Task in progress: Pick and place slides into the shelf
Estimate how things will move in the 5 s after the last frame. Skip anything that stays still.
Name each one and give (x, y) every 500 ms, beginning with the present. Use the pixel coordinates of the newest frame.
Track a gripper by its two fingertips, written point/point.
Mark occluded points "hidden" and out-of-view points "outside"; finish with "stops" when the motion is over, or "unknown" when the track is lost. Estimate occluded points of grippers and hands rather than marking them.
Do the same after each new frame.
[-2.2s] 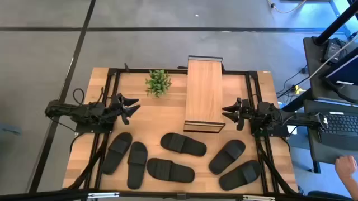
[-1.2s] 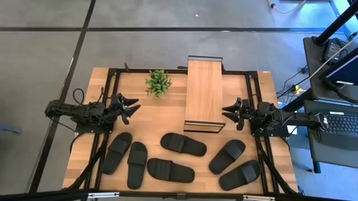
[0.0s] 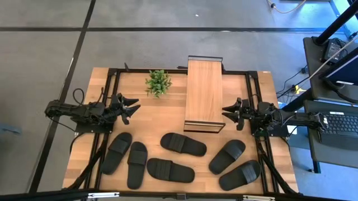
robot's right gripper: (222, 113)/(222, 109) (222, 114)/(222, 110) (222, 111)/(223, 107) (223, 108)/(223, 105) (226, 105)/(225, 102) (230, 104)/(228, 98) (235, 105)/(235, 99) (236, 128)/(240, 124) (233, 142)/(236, 137) (234, 150)/(237, 145) (231, 153)/(234, 149)

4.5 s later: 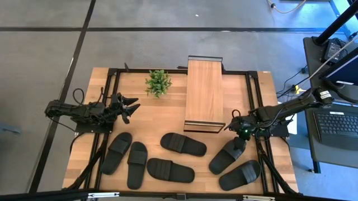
black slide sandal: (227, 157) (227, 157) (227, 157) (225, 157) (224, 157) (228, 116) (232, 74) (205, 64) (196, 55) (204, 50) (207, 56)
robot's right gripper: (234, 150)/(237, 145) (231, 153)/(234, 149) (233, 152)/(233, 151) (233, 152)/(233, 152) (231, 153)/(231, 153) (230, 133)/(230, 133) (245, 83)/(245, 82) (221, 69)/(221, 69) (200, 53)/(200, 53) (214, 47)/(214, 47) (212, 59)/(212, 59)

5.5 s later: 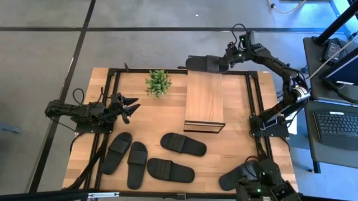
robot's right gripper: (214, 63)/(214, 63) (213, 65)/(213, 65) (213, 64)/(213, 65) (213, 64)/(214, 65) (212, 64)/(214, 64) (215, 64)/(217, 64) (215, 64)/(217, 65) (218, 62)/(221, 62) (221, 59)/(224, 58) (225, 77)/(227, 74) (228, 113)/(228, 109)

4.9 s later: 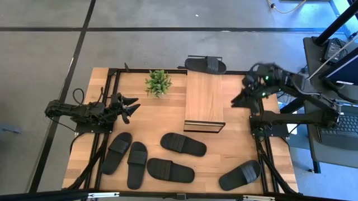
black slide sandal: (240, 175) (240, 175) (240, 175) (240, 175) (240, 175) (240, 176) (239, 176) (236, 180) (234, 183) stops
robot's right gripper: (231, 107)/(231, 104) (229, 138)/(227, 135) (247, 158)/(250, 155) (251, 161)/(255, 158) (247, 168)/(251, 166) (250, 169)/(254, 167) (249, 170)/(252, 167) (242, 171)/(245, 169) (239, 175)/(241, 172) (238, 176)/(241, 173) (239, 175)/(239, 174)

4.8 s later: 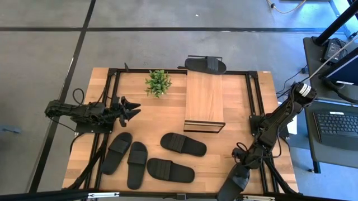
black slide sandal: (233, 184) (233, 184) (232, 180) (227, 168) (223, 141) (229, 104) (235, 91) (232, 89) (228, 86) (219, 82) (212, 80)
robot's right gripper: (238, 176)/(240, 173) (239, 175)/(239, 174) (238, 173)/(238, 173) (236, 164)/(236, 164) (237, 140)/(237, 140) (246, 105)/(246, 105) (251, 94)/(251, 94) (245, 93)/(245, 93) (239, 91)/(239, 91) (230, 88)/(230, 88) (222, 80)/(222, 80)

